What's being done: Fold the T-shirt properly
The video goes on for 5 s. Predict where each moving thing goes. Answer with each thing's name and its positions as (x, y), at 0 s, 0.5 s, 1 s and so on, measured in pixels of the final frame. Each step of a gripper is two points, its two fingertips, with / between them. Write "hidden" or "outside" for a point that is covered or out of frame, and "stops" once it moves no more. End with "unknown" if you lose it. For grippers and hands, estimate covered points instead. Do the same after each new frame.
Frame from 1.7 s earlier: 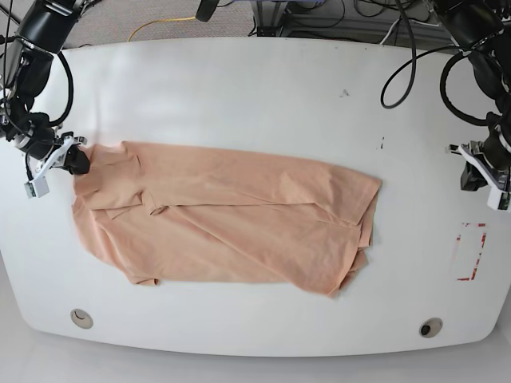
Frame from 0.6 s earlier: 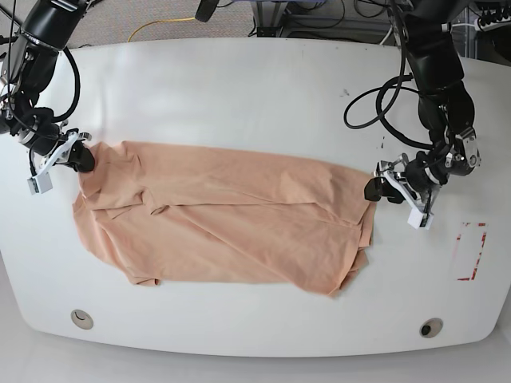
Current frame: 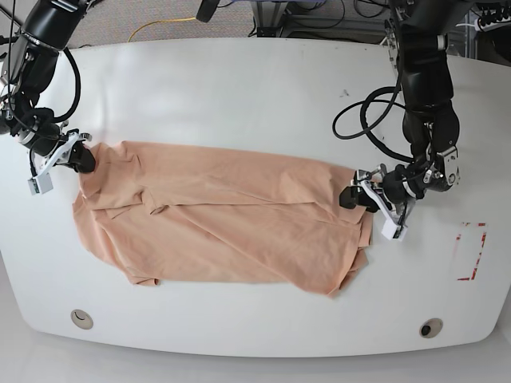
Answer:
peach T-shirt: (224, 215) (225, 215) (232, 218) (242, 223) (242, 226) (238, 224) (237, 223) (237, 222) (236, 227) (240, 245) (263, 286)
robot's left gripper: (364, 215)/(345, 211) (356, 210)/(355, 210) (392, 212)/(392, 212) (438, 217)/(438, 217) (440, 249)/(438, 248) (411, 204)/(389, 201) (378, 193)/(357, 190) (363, 189)/(361, 189) (377, 202)/(376, 202) (416, 278)/(414, 277) (447, 346)/(445, 345)
robot's right gripper: (90, 173)/(90, 173) (90, 173)/(90, 173) (85, 189)/(84, 189) (80, 208)/(80, 208) (65, 243)/(64, 244) (80, 229)/(79, 230) (84, 222)/(84, 222) (84, 222)/(83, 222) (84, 221)/(83, 221) (75, 261)/(74, 261) (63, 321)/(62, 321)

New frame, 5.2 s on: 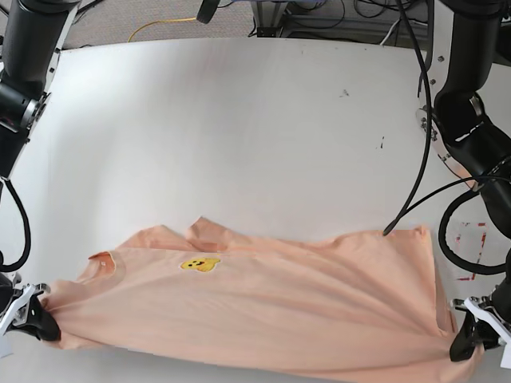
peach T-shirt: (274, 300) (245, 330) (267, 335) (260, 336) (233, 325) (224, 282) (236, 232) (267, 194) (252, 211) (252, 275) (263, 333)
robot's left gripper: (461, 366)/(460, 366) outside outside outside outside (449, 327)/(447, 327) (441, 262)/(440, 262) (437, 187)/(436, 187) (445, 244)/(444, 244) (471, 331)/(470, 331) outside
robot's right gripper: (52, 342)/(52, 342) outside outside outside outside (23, 331)/(23, 331) (46, 250)/(45, 250) (76, 184)/(75, 185) (69, 234)/(68, 234) (59, 321)/(58, 321) outside

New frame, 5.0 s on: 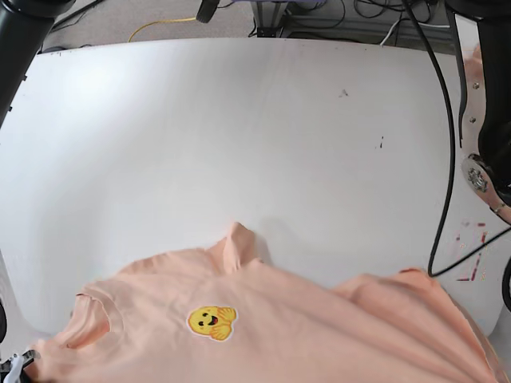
peach T-shirt: (263, 333) (241, 328) (241, 283) (249, 247) (254, 278) (257, 318) (254, 312) (251, 306) (261, 257) (277, 204) (283, 169)
robot's left gripper: outside outside (463, 320)/(462, 319) (445, 266)/(443, 266) (465, 318)/(464, 317) (496, 374)/(495, 374) outside outside (453, 280)/(452, 280) (442, 183)/(441, 182) (453, 125)/(452, 125)
robot's right gripper: outside outside (50, 318)/(49, 318) (71, 268)/(70, 268) (60, 327)/(59, 328) outside outside outside (67, 275)/(66, 275) (85, 194)/(84, 194) (109, 117)/(108, 118)

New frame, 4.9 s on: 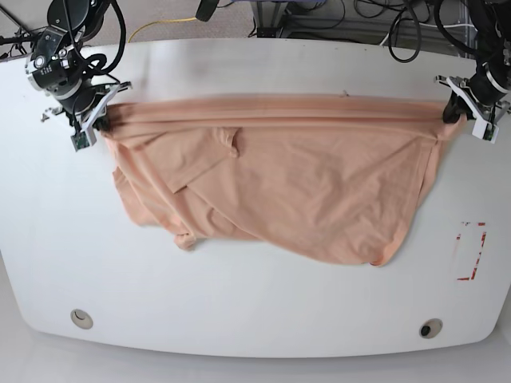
peach T-shirt: (284, 171) (278, 162) (275, 155) (275, 152) (277, 150) (279, 145) (287, 138) (298, 131) (302, 127) (302, 127) (298, 131)
robot's left gripper: (451, 129)/(450, 128) (448, 152)/(447, 151) (440, 146)/(439, 146) (449, 154)/(428, 146) (448, 175)/(426, 167) (438, 139)/(417, 133) (452, 113)/(431, 108) (459, 92)/(438, 88) (462, 83)/(441, 78) (463, 87)/(442, 82) (465, 93)/(443, 88)
robot's right gripper: (104, 130)/(103, 130) (114, 92)/(114, 92) (115, 89)/(114, 89) (123, 77)/(94, 80) (122, 102)/(95, 103) (115, 128)/(92, 126) (119, 170)/(99, 167) (149, 187)/(131, 184) (173, 197)/(155, 195) (182, 205)/(169, 205) (160, 205)/(159, 205)

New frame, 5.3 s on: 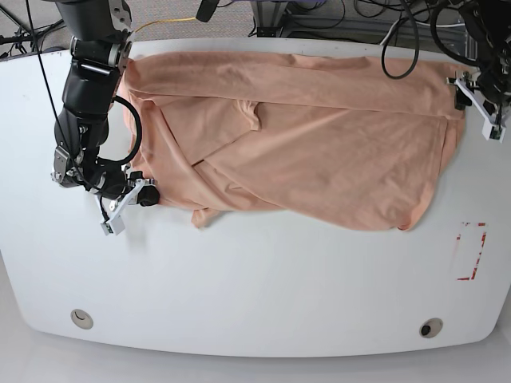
peach T-shirt: (293, 136) (292, 136) (292, 136) (292, 136) (293, 143) (293, 151) (293, 158) (290, 164) (286, 170) stops
robot's left gripper: (483, 121)/(460, 116) (471, 186)/(448, 184) (436, 226)/(411, 227) (418, 226)/(401, 230) (421, 223)/(420, 223) (440, 234)/(440, 234) (465, 246)/(464, 246) (456, 246)/(455, 246) (455, 247)/(454, 247) (468, 245)/(445, 251) (465, 227)/(445, 235)
robot's right gripper: (155, 205)/(154, 205) (156, 205)/(155, 205) (156, 204)/(155, 204) (156, 204)/(155, 204) (149, 205)/(148, 205) (137, 213)/(137, 213) (135, 214)/(135, 214) (130, 240)/(129, 240) (136, 230)/(123, 231) (138, 247)/(108, 244) (169, 258)/(142, 254)

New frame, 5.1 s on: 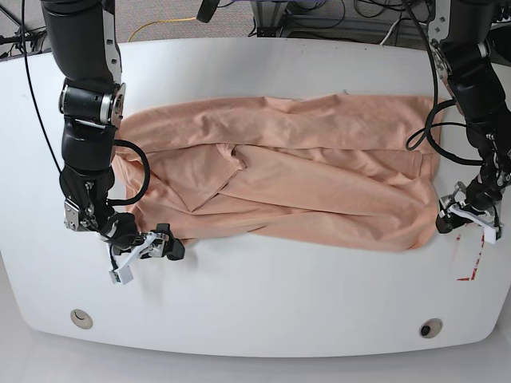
peach T-shirt: (286, 170) (286, 170) (285, 170) (284, 170) (280, 174) (275, 179) (259, 193) (243, 208) stops
robot's left gripper: (465, 227)/(445, 235) (461, 232)/(441, 241) (439, 231)/(418, 238) (417, 243)/(417, 243) (421, 245)/(420, 245) (444, 270)/(443, 270) (455, 281)/(454, 281) (430, 245)/(407, 250) (410, 241)/(387, 246) (426, 236)/(400, 234) (436, 182)/(409, 173)
robot's right gripper: (177, 259)/(151, 257) (196, 258)/(168, 257) (186, 258)/(167, 256) (177, 247)/(176, 247) (175, 264)/(174, 264) (173, 298)/(173, 298) (147, 335)/(146, 336) (155, 307)/(154, 307) (160, 301)/(149, 303) (103, 294)/(66, 284) (80, 193)/(54, 177)

